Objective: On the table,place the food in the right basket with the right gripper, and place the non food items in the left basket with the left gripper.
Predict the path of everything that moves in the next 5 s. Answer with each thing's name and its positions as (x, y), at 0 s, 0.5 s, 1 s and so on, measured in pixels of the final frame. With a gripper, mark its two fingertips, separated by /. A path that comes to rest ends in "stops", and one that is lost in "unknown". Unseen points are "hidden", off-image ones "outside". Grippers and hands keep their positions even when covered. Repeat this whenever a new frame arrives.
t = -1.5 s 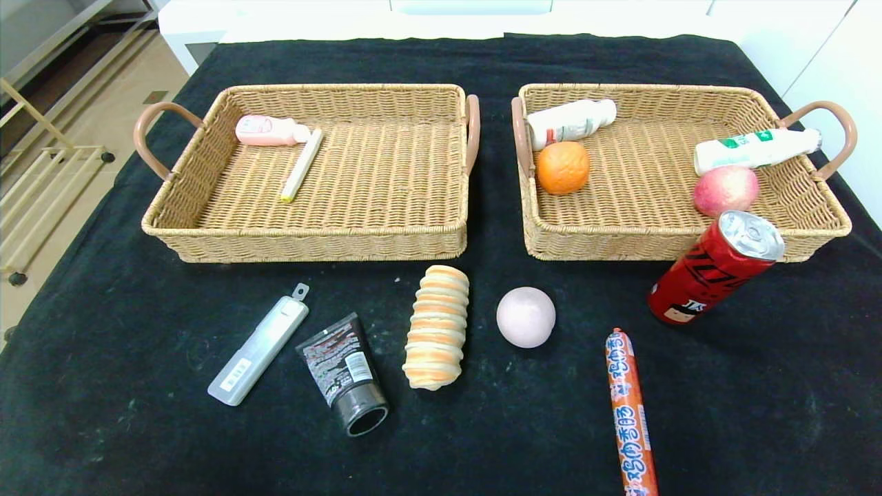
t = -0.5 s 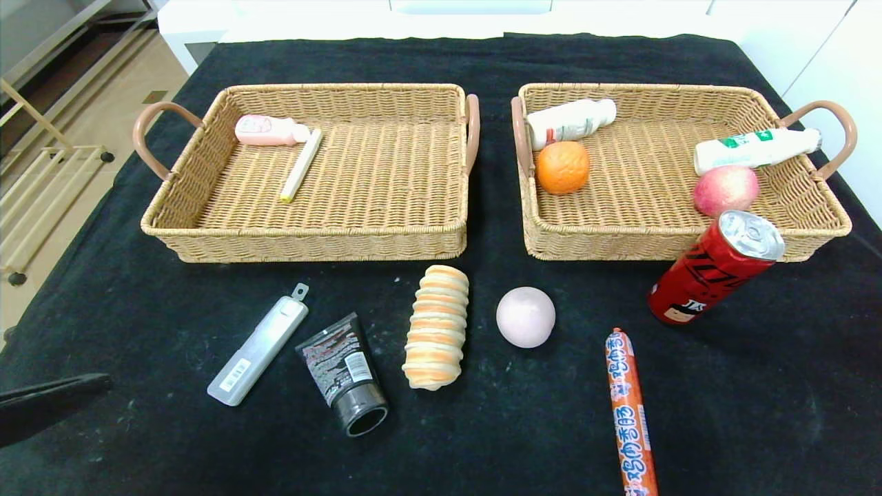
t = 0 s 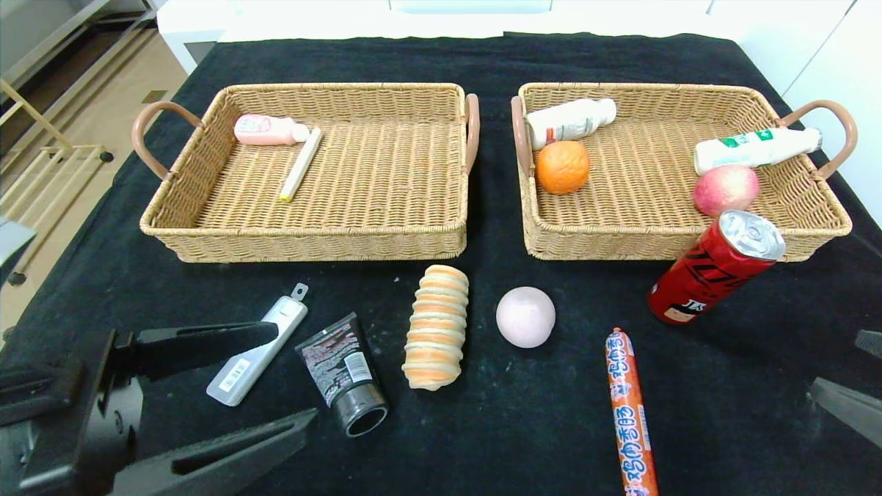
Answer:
robot's left gripper: (283, 327)/(323, 414) (298, 305)/(358, 374) (294, 318)/(351, 390) (283, 305)/(341, 374) (271, 297)/(331, 366) (262, 293)/(322, 365) (259, 289)/(319, 361) (259, 291)/(319, 365) stops
robot's right gripper: (820, 396)/(855, 344) (795, 394)/(833, 345) (788, 384)/(842, 348) (731, 335)/(794, 311) (694, 288)/(769, 276) (672, 266)/(748, 258) (665, 261)/(742, 254) (662, 251)/(739, 246) (677, 253)/(725, 250) (679, 256)/(724, 252) (682, 259)/(726, 255)

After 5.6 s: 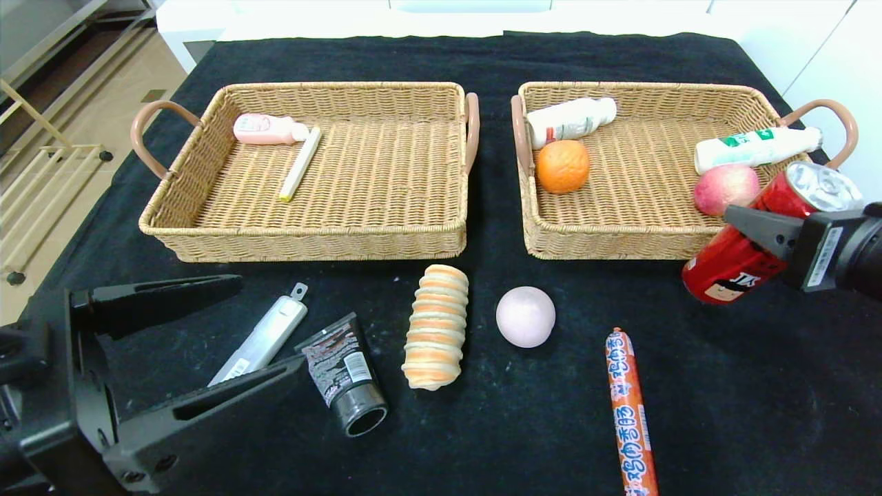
red soda can: (769, 231) (765, 122) (723, 115) (682, 116) (677, 125) (673, 134) (673, 140) stops
robot's left gripper: (246, 285)/(306, 366) (245, 286)/(305, 367) (246, 283)/(306, 360) (254, 289)/(314, 366) (256, 292)/(316, 369) (255, 292)/(315, 369) (256, 292)/(316, 369) (256, 293)/(316, 370) (255, 292)/(315, 368) (257, 293)/(318, 369) (263, 298)/(324, 372)
robot's right gripper: (731, 210)/(780, 206) (730, 94)/(782, 95) (675, 87)/(722, 88) (653, 100)/(695, 101) (646, 112)/(687, 114) (643, 117)/(686, 118) (634, 122)/(694, 123) (640, 134)/(712, 133) (663, 211)/(742, 197) (656, 321)/(734, 303) (625, 373)/(703, 351)

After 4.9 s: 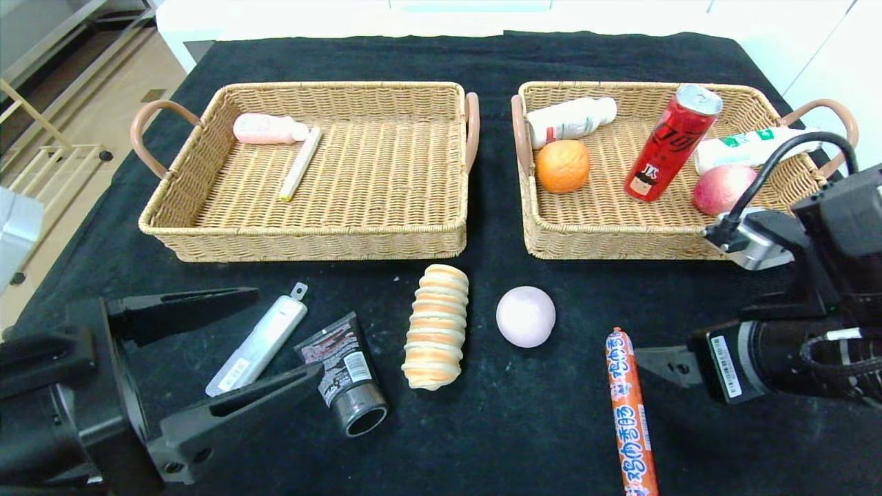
orange wrapped sausage: (630, 417) (630, 417) (630, 417) (634, 418) (639, 419) (644, 417) (664, 404) (680, 353) (711, 270) (707, 215) (701, 187)
robot's right gripper: (638, 366)/(715, 343) (591, 371)/(670, 358) (589, 380)/(653, 369) (612, 381)/(634, 377) (612, 384)/(634, 380) (618, 386)/(641, 381) (634, 360)/(658, 356) (658, 301)/(683, 303) (707, 221)/(731, 229) (725, 159)/(745, 173) (710, 150)/(726, 166)

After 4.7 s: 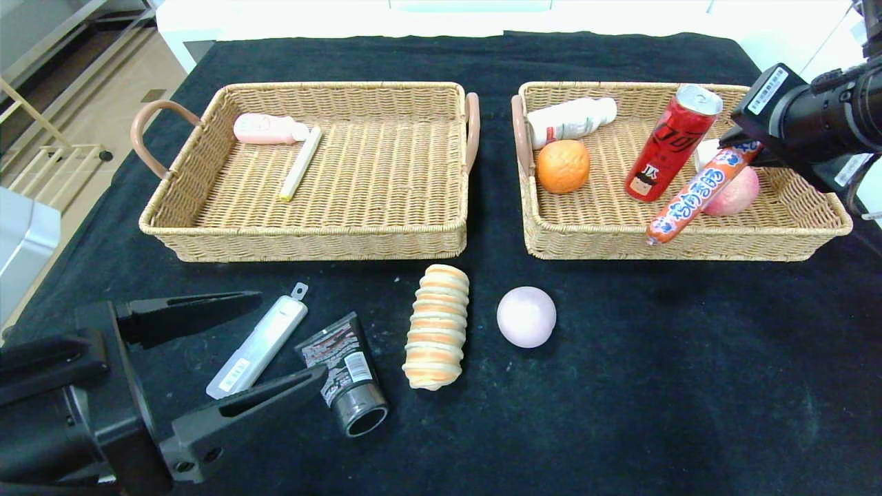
orange wrapped sausage: (706, 189) (696, 186) (687, 183) (669, 192) (653, 204) (651, 208) (652, 208) (652, 208) (652, 208) (652, 208) hidden
robot's left gripper: (265, 301)/(326, 374) (266, 303)/(327, 376) (269, 304)/(330, 377) (270, 304)/(331, 377) (270, 304)/(332, 378) (271, 306)/(332, 380) (271, 305)/(332, 379) (270, 307)/(331, 381) (263, 299)/(325, 375) (255, 293)/(317, 370) (247, 287)/(310, 359)
robot's right gripper: (719, 146)/(737, 161) (713, 143)/(728, 160) (706, 144)/(720, 161) (694, 145)/(716, 171) (679, 139)/(718, 184) (680, 142)/(731, 195) (653, 185)/(724, 237) (583, 282)/(671, 305) (516, 324)/(608, 330) (482, 325)/(570, 326) (486, 315)/(569, 317)

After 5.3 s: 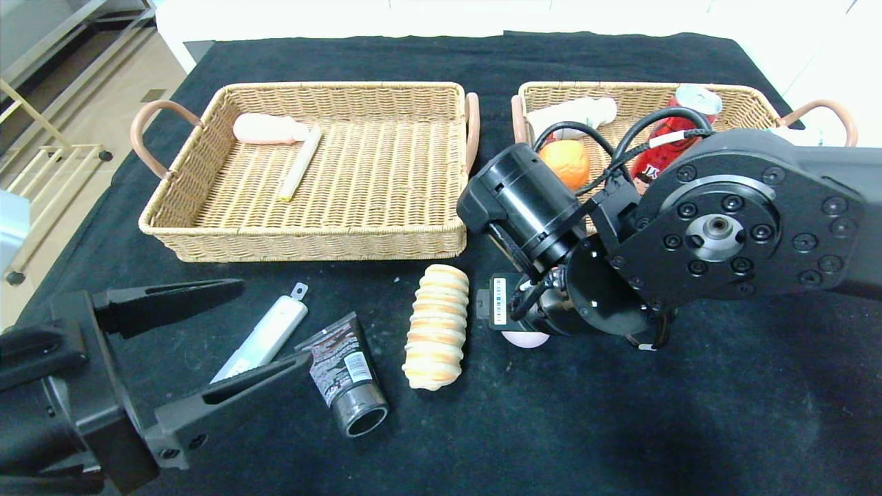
pale pink ball: (525, 317) (525, 317) (526, 322) (526, 324) (531, 325) (562, 320) (590, 271) (602, 204) (602, 187) stops
robot's right gripper: (482, 316)/(565, 318) (491, 318)/(551, 320) (516, 321)/(523, 321) (516, 322)/(523, 322) (522, 326)/(530, 326) (552, 317)/(560, 316) (579, 259)/(587, 259) (592, 190)/(600, 190) (594, 176)/(601, 176) (593, 179)/(600, 179) (573, 179)/(623, 180)

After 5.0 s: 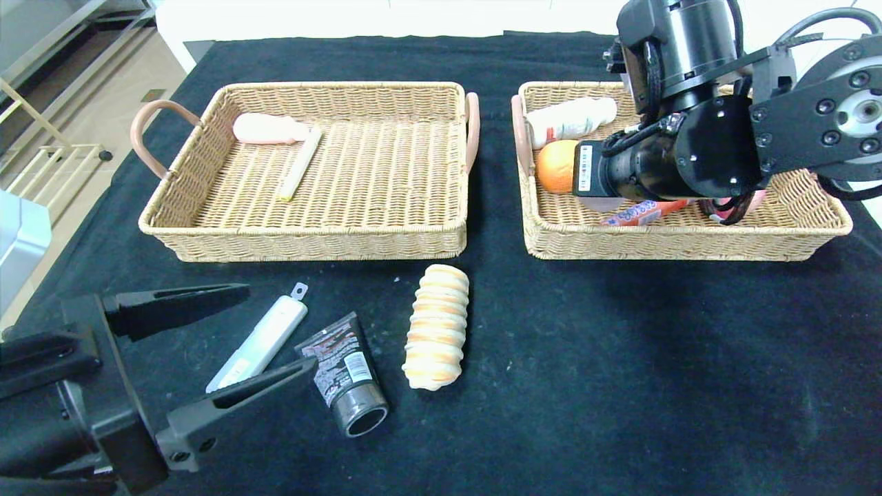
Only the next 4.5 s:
pale pink ball: (599, 190) (583, 201) (577, 204) hidden hidden (577, 204) stops
robot's left gripper: (253, 293)/(316, 365) (253, 293)/(316, 366) (251, 295)/(314, 369) (229, 277)/(296, 343) (178, 239)/(251, 299) (161, 226)/(236, 285) (162, 229)/(236, 289) stops
robot's right gripper: (573, 179)/(623, 180) (563, 179)/(633, 180) (522, 195)/(604, 195) (453, 242)/(544, 233) (401, 286)/(490, 274) (388, 308)/(472, 295) (395, 309)/(474, 298) (395, 312)/(473, 300) (416, 310)/(451, 304) (426, 309)/(442, 306)

